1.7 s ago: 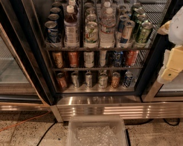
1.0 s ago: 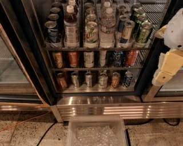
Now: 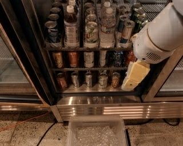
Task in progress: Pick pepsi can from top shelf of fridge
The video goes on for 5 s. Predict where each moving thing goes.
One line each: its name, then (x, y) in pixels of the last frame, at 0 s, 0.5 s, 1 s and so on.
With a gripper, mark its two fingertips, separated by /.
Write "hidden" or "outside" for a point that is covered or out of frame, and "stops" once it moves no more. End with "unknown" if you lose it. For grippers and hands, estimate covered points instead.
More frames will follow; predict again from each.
yellow two-finger gripper: (123, 89)/(131, 40) (105, 86)/(119, 41) (93, 83)/(110, 40) (83, 79)/(101, 39) (73, 73)/(94, 35) (63, 64)/(88, 30) (55, 58)/(83, 27) (50, 57)/(81, 28) (40, 64)/(76, 39) (29, 62)/(68, 40) (26, 62)/(66, 40)

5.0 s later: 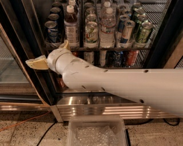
yellow two-finger gripper: (26, 62)/(66, 40) (27, 60)/(66, 39) (27, 58)/(66, 38) (26, 55)/(65, 37) (25, 51)/(60, 36) (28, 49)/(59, 36) (30, 46)/(59, 35) (31, 44)/(58, 34) (31, 43)/(58, 33) (32, 42)/(59, 32) (30, 43)/(61, 32)

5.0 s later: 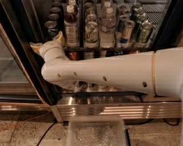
yellow two-finger gripper: (30, 43)/(61, 32) (32, 41)/(59, 31) (33, 39)/(58, 29) (33, 40)/(59, 30) (33, 40)/(59, 30) (33, 40)/(60, 30) stops

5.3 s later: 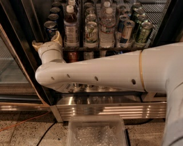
yellow two-finger gripper: (33, 41)/(57, 31) (34, 41)/(55, 32) (34, 40)/(53, 32) (39, 39)/(54, 33) (39, 41)/(52, 36) (39, 40)/(54, 34) (39, 38)/(60, 30) (42, 35)/(62, 28) (45, 33)/(59, 28) (44, 33)/(58, 28) (40, 35)/(59, 28)

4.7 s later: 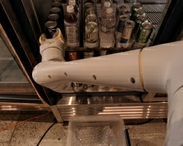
blue Pepsi can: (53, 34) (53, 34) (53, 34) (53, 34) (53, 34) (53, 34) (53, 34) (53, 34) (53, 34) (51, 28) (49, 25)
yellow two-finger gripper: (43, 34)/(58, 28) (39, 36)/(59, 28) (38, 36)/(60, 27) (39, 34)/(60, 26) (41, 31)/(61, 24) (43, 30)/(60, 24) (43, 30)/(59, 24) (43, 30)/(59, 24) (44, 29)/(60, 25) (40, 22)/(58, 18) (37, 17)/(56, 14)

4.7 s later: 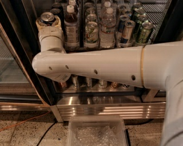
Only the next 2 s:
blue Pepsi can: (50, 27) (49, 24) (48, 21) (49, 22) (54, 30)
dark blue soda can: (57, 20) hidden hidden hidden (55, 26)
dark blue soda can: (58, 14) (58, 16) (57, 18) stops
yellow two-finger gripper: (38, 19)/(57, 16) (36, 16)/(56, 14) (34, 13)/(55, 11) (35, 14)/(56, 12) (40, 22)/(63, 22)

